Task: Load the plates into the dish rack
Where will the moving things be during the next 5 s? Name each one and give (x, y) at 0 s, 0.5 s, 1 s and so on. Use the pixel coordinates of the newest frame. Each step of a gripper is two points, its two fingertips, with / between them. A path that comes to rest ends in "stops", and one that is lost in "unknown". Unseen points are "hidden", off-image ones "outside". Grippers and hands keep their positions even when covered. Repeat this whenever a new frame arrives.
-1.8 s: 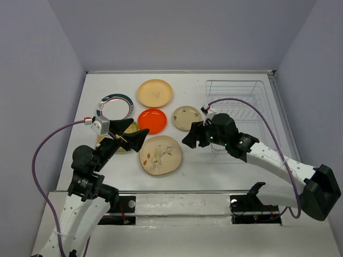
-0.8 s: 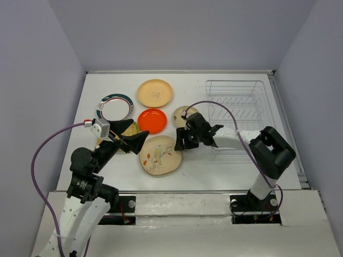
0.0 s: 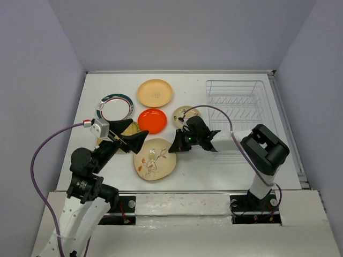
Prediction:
beige plate with bird painting: (155, 160) (187, 121) (229, 92) (263, 82) hidden hidden (261, 97) (259, 99) stops
robot's left gripper: (132, 119)/(148, 129) (132, 119)/(147, 129) (135, 122)/(149, 135) (142, 129)/(154, 144) (143, 131)/(155, 146) (143, 131)/(155, 146) (142, 130)/(154, 145) (140, 130)/(153, 144) (139, 129)/(153, 142) (139, 127)/(153, 139) (136, 126)/(151, 135)
robot's right gripper: (169, 151)/(169, 151) (181, 132)/(181, 132) (256, 89)/(256, 89) (289, 76)/(289, 76) (286, 79)/(286, 79) (279, 84)/(279, 84) (273, 89)/(273, 89) (268, 95)/(268, 95) (263, 85)/(277, 85) (209, 79)/(224, 80) (165, 118)/(173, 120)

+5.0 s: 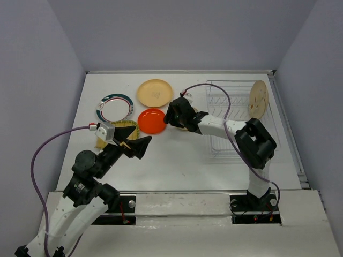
red-orange plate: (152, 121) (152, 121) (152, 121) (157, 120) (188, 99) (237, 83) (256, 89) (253, 97) (250, 104) stops
robot's left gripper: (136, 126)/(151, 135) (136, 126)/(151, 135) (137, 126)/(152, 135) (137, 126)/(152, 135) (136, 126)/(151, 136) (136, 127)/(151, 137) (136, 127)/(151, 137) (136, 127)/(151, 137) (136, 127)/(151, 137) (137, 126)/(152, 136) (130, 122)/(147, 128)
robot's right gripper: (165, 118)/(173, 120) (162, 125)/(168, 129) (162, 125)/(165, 127) (169, 126)/(169, 126) (187, 101)/(187, 101) (260, 84)/(260, 84) (268, 88)/(268, 88) (264, 92)/(264, 92) (257, 100)/(257, 100) (250, 92)/(265, 92) (190, 87)/(203, 87)

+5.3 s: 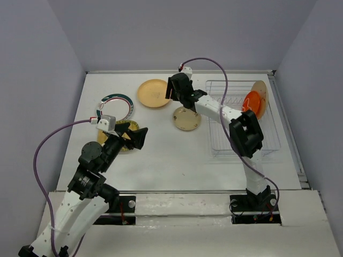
round yellow-orange plate: (155, 93) (153, 92) (152, 90) (170, 84) (242, 77) (253, 86) (250, 95) (247, 101) stops
robot's right gripper: (170, 92)/(181, 93) (165, 97)/(172, 99) (166, 98)/(166, 98) (180, 76)/(180, 76) (254, 76)/(254, 76) (269, 83)/(269, 83) (263, 88)/(263, 88) (253, 94)/(255, 92) (239, 92)/(255, 90) (173, 118)/(181, 117) (142, 137)/(154, 138)

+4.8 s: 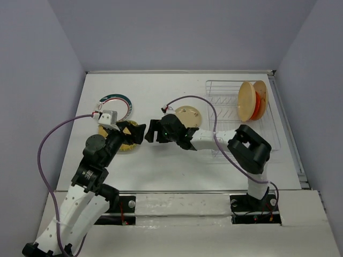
yellow woven-pattern plate with green edge: (118, 135) (118, 135) (123, 136) (144, 137) (217, 83) (244, 98) (243, 102) (239, 104) stops
robot's left gripper: (127, 121)/(145, 124) (127, 121)/(144, 124) (128, 121)/(145, 125) (127, 121)/(144, 127) (128, 122)/(144, 128) (129, 123)/(145, 129) (129, 123)/(146, 130) (131, 124)/(147, 130) (139, 126)/(155, 129) (145, 125)/(160, 126) (153, 124)/(166, 121)
robot's right gripper: (146, 135)/(158, 135) (137, 134)/(145, 137) (136, 135)/(136, 135) (160, 136)/(160, 136) (231, 80)/(232, 80) (258, 84)/(259, 84) (251, 88)/(251, 87) (250, 88)/(250, 88) (241, 95)/(248, 94) (240, 92)/(255, 91) (238, 91)/(255, 90)

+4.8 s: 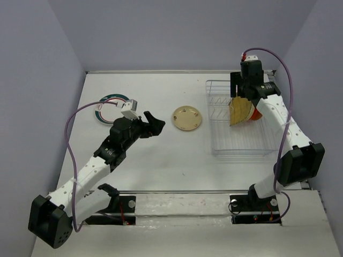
small cream plate with floral marks: (187, 118) (187, 118) (187, 117) (184, 117) (182, 117) (194, 103) hidden (232, 103) (230, 104) stops
robot's left gripper: (150, 123)/(164, 122) (158, 127)/(168, 124) (173, 115)/(178, 115) (168, 113)/(168, 113) (163, 115)/(163, 115) (154, 117)/(168, 120) (135, 122)/(153, 126) (134, 123)/(152, 127) (132, 123)/(150, 125) (126, 120)/(142, 117) (111, 118)/(122, 107)
robot's right gripper: (237, 91)/(254, 90) (230, 92)/(247, 92) (221, 110)/(234, 109) (212, 114)/(225, 110) (188, 127)/(199, 121) (192, 118)/(192, 118) (235, 91)/(235, 91) (244, 94)/(244, 94) (235, 98)/(239, 97) (224, 94)/(236, 94) (201, 116)/(212, 113)

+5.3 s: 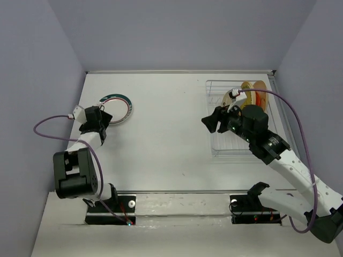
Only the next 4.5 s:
white plate with green and red rim: (114, 109) (124, 105) (135, 101) (155, 110) (172, 116) (202, 100) (223, 94) (218, 100) stops
robot's left gripper: (99, 128)/(107, 115) (105, 119)/(106, 118) (120, 108)/(120, 107) (142, 113)/(142, 113) (144, 119)/(150, 119) (137, 118)/(149, 120) (141, 121)/(156, 126) (138, 120)/(154, 125) (136, 120)/(152, 124) (130, 117)/(147, 121)
robot's right gripper: (201, 119)/(211, 115) (198, 125)/(207, 121) (187, 124)/(200, 119) (184, 114)/(198, 110) (182, 115)/(182, 115) (226, 92)/(226, 92) (234, 92)/(234, 92) (227, 96)/(229, 96) (220, 89)/(239, 90) (226, 112)/(242, 105)

